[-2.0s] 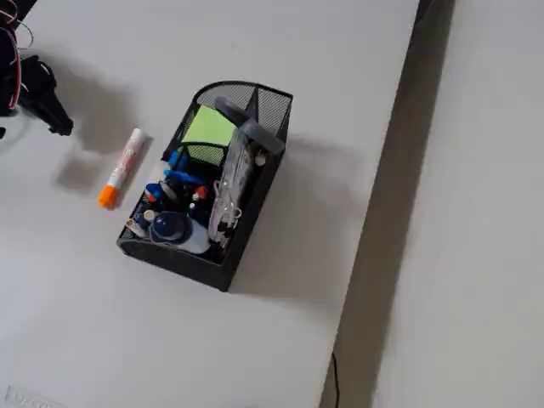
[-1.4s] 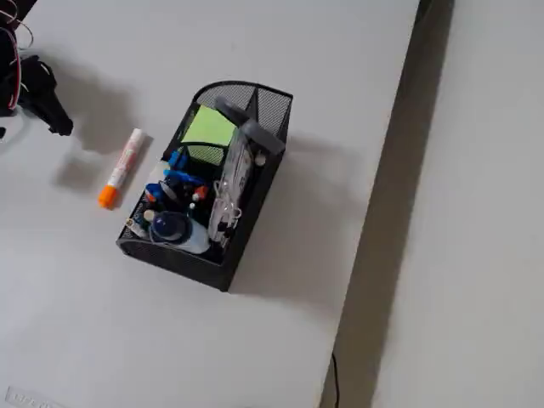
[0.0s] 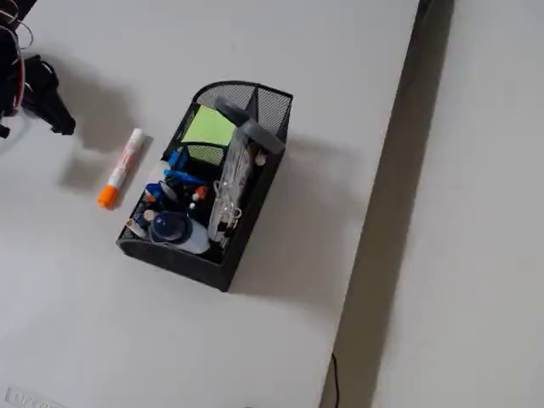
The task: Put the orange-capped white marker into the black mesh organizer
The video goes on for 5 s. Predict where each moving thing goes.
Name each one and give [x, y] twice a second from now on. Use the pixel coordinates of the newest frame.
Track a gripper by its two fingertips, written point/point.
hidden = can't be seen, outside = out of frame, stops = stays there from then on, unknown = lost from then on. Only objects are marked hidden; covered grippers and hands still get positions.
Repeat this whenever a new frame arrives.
orange-capped white marker: [122, 168] [122, 168] [122, 168] [125, 147] [129, 121] [137, 103] [164, 124] [191, 144] [207, 158] stops
black robot gripper: [66, 133]/[71, 133] [88, 146]/[100, 151] [110, 159]/[129, 170] [120, 148]/[139, 150] [128, 130]/[144, 120] [136, 120]/[152, 99] [149, 137]/[171, 108] [163, 155]/[190, 117] [143, 153]/[169, 115] [95, 133]/[113, 107] [80, 129]/[92, 114]

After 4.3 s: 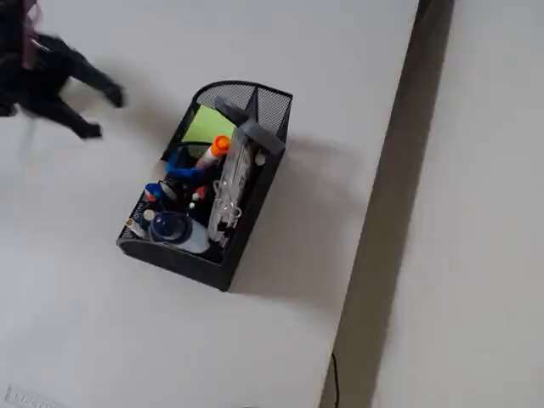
black robot gripper: [100, 134]/[121, 104] [86, 130]/[100, 111] [72, 126]/[80, 119] [63, 124]/[68, 123] stops

